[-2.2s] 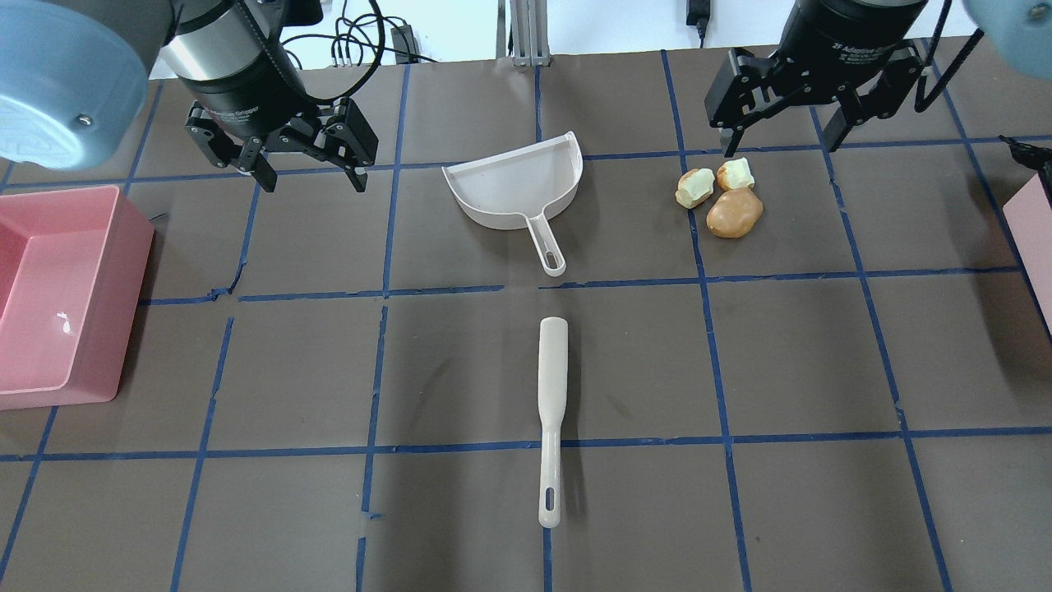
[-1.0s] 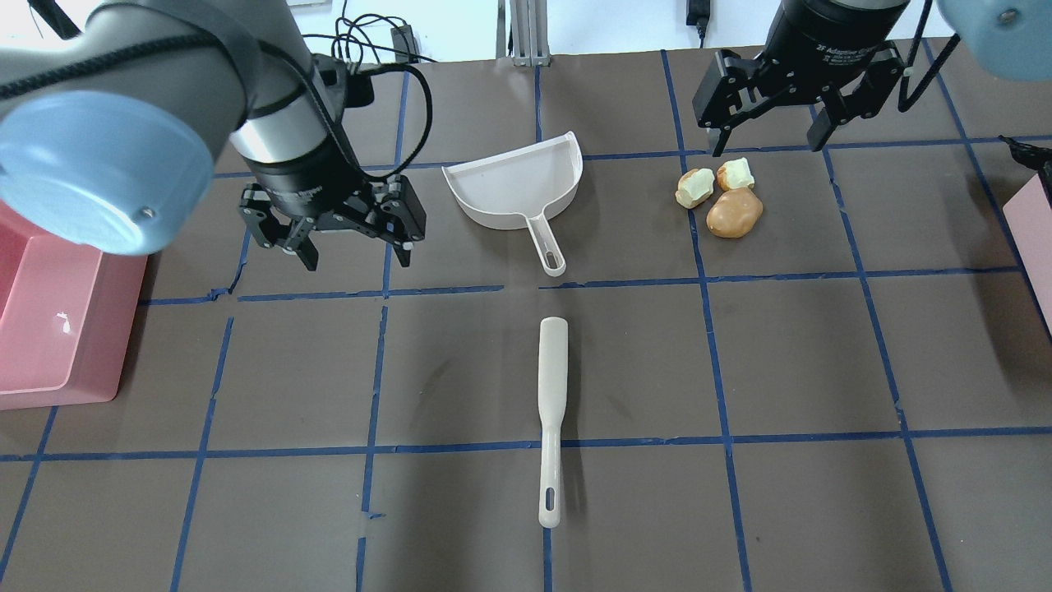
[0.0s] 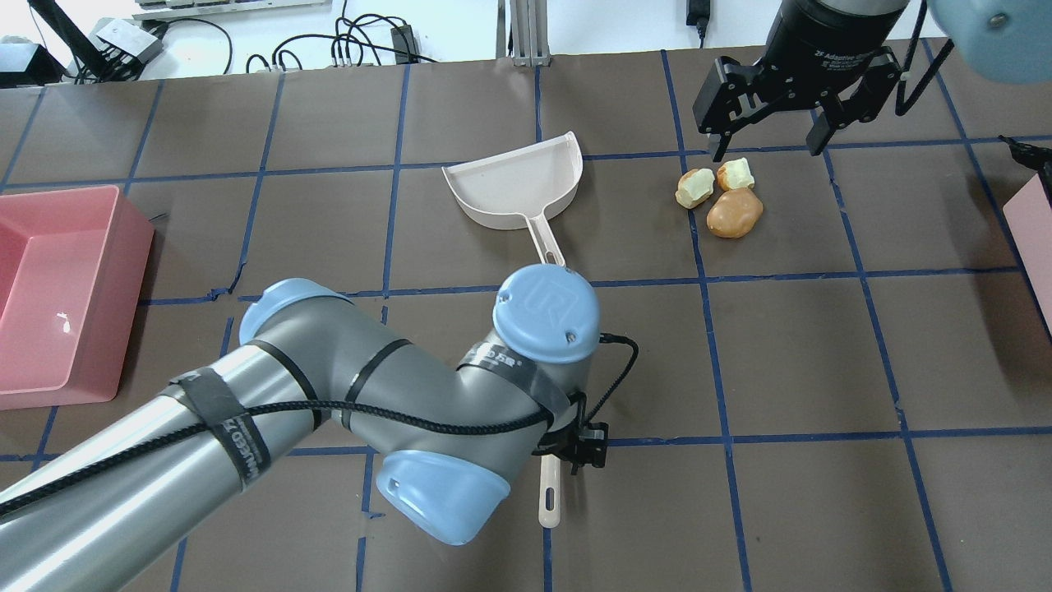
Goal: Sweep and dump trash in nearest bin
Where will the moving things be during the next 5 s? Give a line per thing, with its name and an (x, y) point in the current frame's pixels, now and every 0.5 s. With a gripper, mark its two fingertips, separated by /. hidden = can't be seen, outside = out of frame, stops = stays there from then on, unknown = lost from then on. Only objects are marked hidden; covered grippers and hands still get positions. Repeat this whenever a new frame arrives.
white hand brush with black bristles: (552, 411) (552, 411) (552, 411) (552, 411) (552, 411) (557, 411) (562, 411) (528, 386) (476, 349) (417, 295) (350, 227)
robot's left gripper: (499, 450)/(570, 462) (527, 485)/(595, 498) (530, 491)/(589, 504) (528, 489)/(586, 501) (529, 491)/(582, 501) (541, 494)/(570, 499) (546, 492)/(567, 496) (527, 481)/(549, 484) (451, 422)/(476, 424) (384, 341)/(410, 342) (313, 271)/(340, 271)
robot's right gripper: (717, 155)/(806, 150) (719, 155)/(808, 149) (719, 154)/(808, 148) (720, 153)/(809, 148) (720, 153)/(809, 148) (721, 153)/(810, 148) (720, 153)/(809, 148) (714, 161)/(801, 152) (687, 172)/(767, 160) (639, 203)/(713, 186) (631, 219)/(704, 200)

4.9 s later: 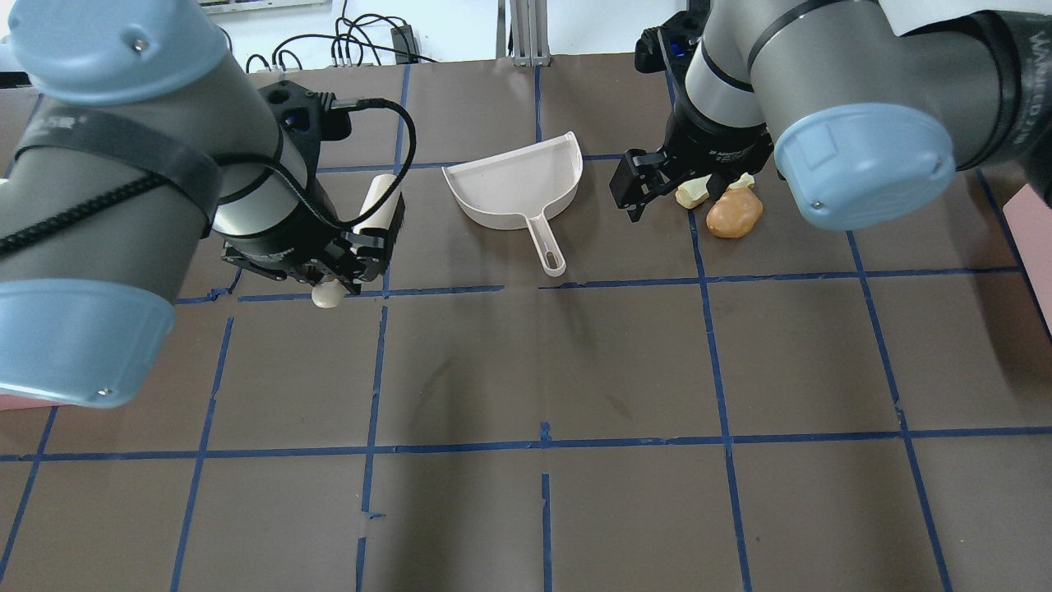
white hand brush with black bristles: (365, 233) (310, 212) stops
robot's left gripper: (330, 285)/(357, 285) (257, 248)/(284, 248) (247, 239)/(273, 239) (254, 239)/(281, 238) stops
robot's right gripper: (633, 214)/(707, 196) (604, 239)/(673, 218) (551, 250)/(614, 223) (530, 255)/(588, 226) (527, 263)/(581, 236) (524, 259)/(579, 241) (523, 266)/(574, 253) (526, 262)/(566, 251) (528, 265)/(565, 255) (540, 266)/(560, 261) (546, 256)/(567, 251)

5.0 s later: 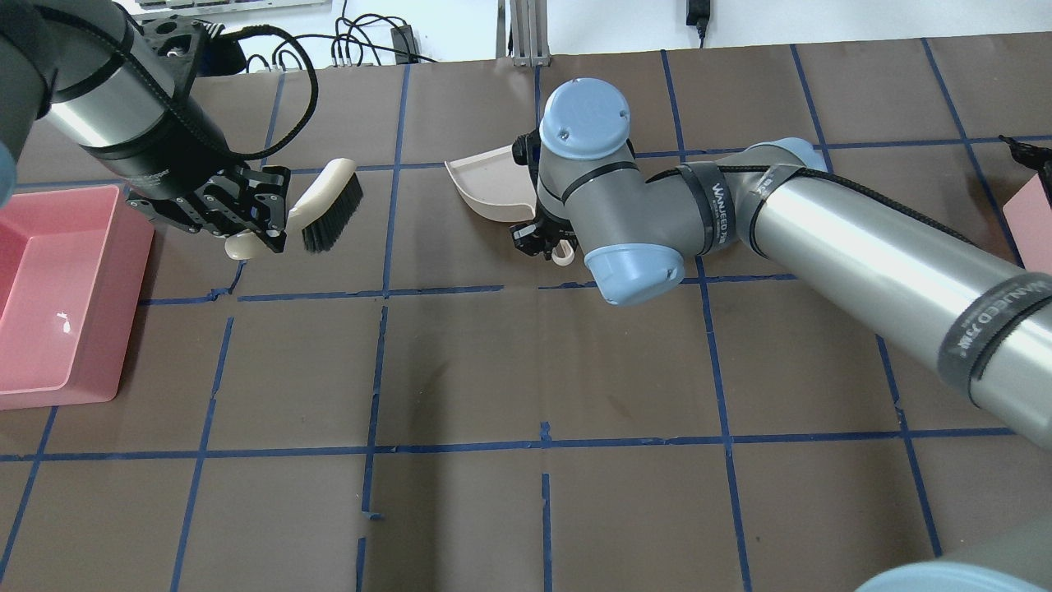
white hand brush with black bristles: (306, 209) (318, 204) (331, 200) (360, 196) (494, 197) (595, 189) hidden (626, 194) (636, 200) (655, 211) (673, 222)
white dustpan: (524, 183) (638, 164) (751, 145) (858, 132) (920, 161) (906, 185) (883, 198) (859, 200) (844, 199) (837, 197) (830, 194)
robot's left gripper: (255, 245)/(282, 244) (256, 245)/(282, 244) (261, 245)/(287, 244) (316, 228)/(343, 226) (467, 235)/(492, 235) (579, 233)/(602, 233) (610, 228)/(631, 228) (619, 236)/(640, 236) (639, 256)/(659, 255) (652, 259)/(672, 255) (691, 277)/(711, 272)
robot's right gripper: (547, 254)/(568, 249) (626, 200)/(648, 191) (818, 167)/(839, 153) (1009, 172)/(1020, 155) outside outside/(1050, 157) (1024, 180)/(1017, 161) (992, 173)/(984, 154) (969, 175)/(962, 157) (958, 172)/(951, 154) (955, 173)/(949, 155)

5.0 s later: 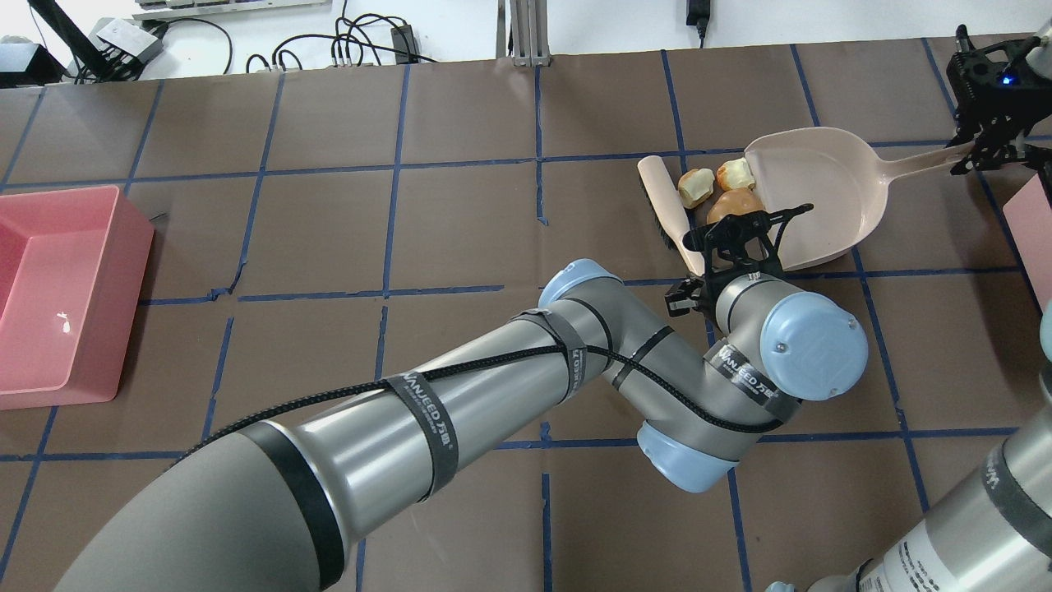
white hand brush with black bristles: (674, 222) (675, 222) (680, 223) (696, 226) (702, 227) (696, 231) (703, 229) (721, 227) (751, 222) (786, 220) (767, 223)
brown potato-like lump: (735, 214) (735, 214) (735, 214) (735, 214) (735, 214) (735, 214) (736, 214) (746, 215) (775, 215) (812, 218) (829, 219)
rounded bread piece: (695, 187) (695, 187) (696, 187) (697, 186) (697, 186) (696, 186) (703, 183) (725, 179) (763, 175) (803, 173) (818, 176)
squarish bread piece: (735, 174) (735, 174) (735, 174) (735, 174) (735, 174) (735, 174) (736, 174) (750, 169) (776, 157) (799, 154) (801, 157)
robot's left gripper: (692, 277)/(711, 272) (701, 274)/(720, 266) (708, 277)/(726, 269) (726, 276)/(745, 269) (728, 281)/(746, 273) (725, 284)/(743, 277) (729, 283)/(747, 276) (739, 283)/(757, 279) (761, 273)/(781, 273) (783, 268)/(803, 274) (792, 264)/(812, 271)

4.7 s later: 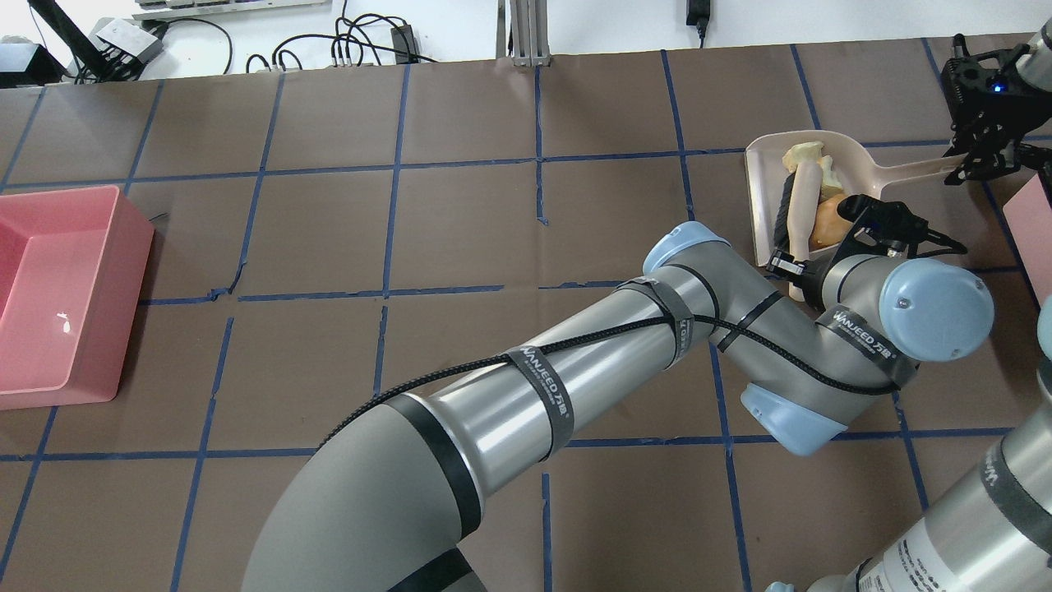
white hand brush with black bristles: (797, 222) (741, 224) (684, 226) (605, 290) (541, 358) (543, 366) (544, 375) (544, 384) (548, 386) (565, 386) (575, 387)
white dustpan: (827, 194) (825, 193) (824, 193) (832, 181) (860, 162) (934, 134) (1007, 106) hidden hidden hidden hidden
brown potato-like lump: (827, 220) (830, 217) (834, 215) (837, 207) (861, 192) (941, 166) (1020, 140) hidden hidden hidden hidden
rounded bread piece: (819, 176) (818, 177) (817, 177) (826, 168) (859, 151) (949, 125) (1038, 99) hidden hidden hidden hidden
squarish bread piece: (802, 156) (801, 157) (799, 158) (808, 146) (842, 125) (937, 97) (1031, 68) hidden hidden hidden hidden
robot's left gripper: (788, 269)/(807, 276) (789, 259)/(810, 265) (708, 255)/(729, 259) (583, 334)/(605, 334) (538, 417)/(561, 414) (555, 416)/(578, 414) (534, 438)/(557, 438) (535, 443)/(557, 442) (541, 443)/(562, 443) (534, 443)/(569, 443) (521, 450)/(578, 450)
robot's right gripper: (949, 183)/(944, 166) (947, 186)/(942, 168) (946, 186)/(941, 169) (947, 181)/(943, 164) (973, 167)/(971, 149) (1045, 160)/(1047, 141) outside outside outside outside outside

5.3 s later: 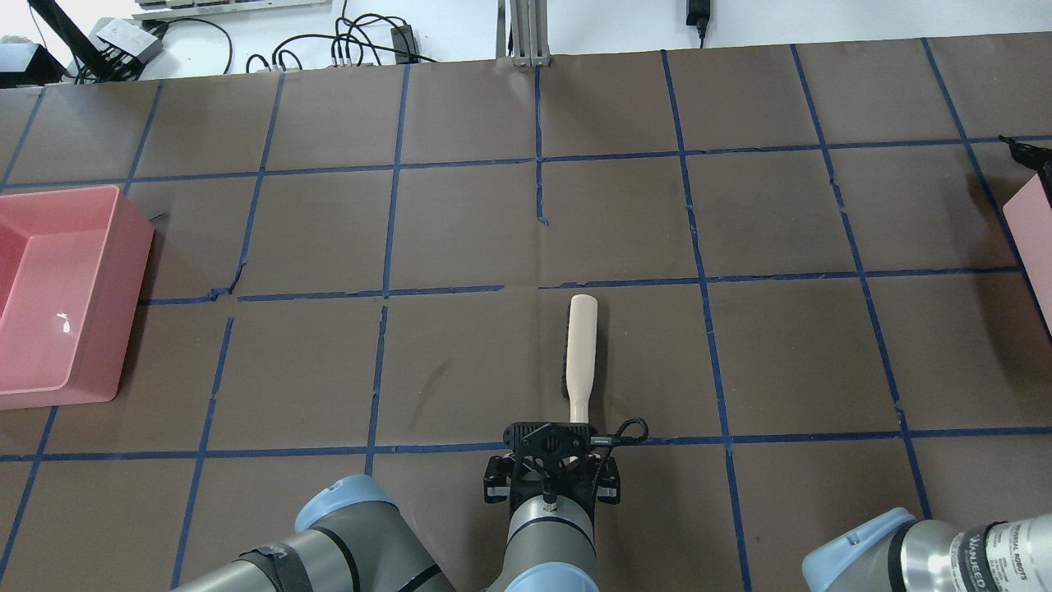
white hand brush with black bristles: (580, 388) (652, 390) (684, 395) stops
white dustpan: hidden hidden hidden hidden hidden hidden (1020, 89) (910, 58) (790, 61) (663, 80) (585, 125)
robot's left gripper: (523, 448)/(584, 448) (527, 430)/(593, 430) (496, 377)/(566, 377) (403, 254)/(487, 259) (302, 203)/(388, 206) (286, 200)/(370, 200) (286, 202)/(370, 202) (287, 202)/(370, 202) (282, 202)/(367, 202) (276, 202)/(361, 204) (270, 199)/(354, 205)
robot's right gripper: outside outside outside outside outside outside outside (1050, 104)/outside (879, 114)/(898, 103) (718, 142)/(739, 134) (609, 202)/(630, 196)

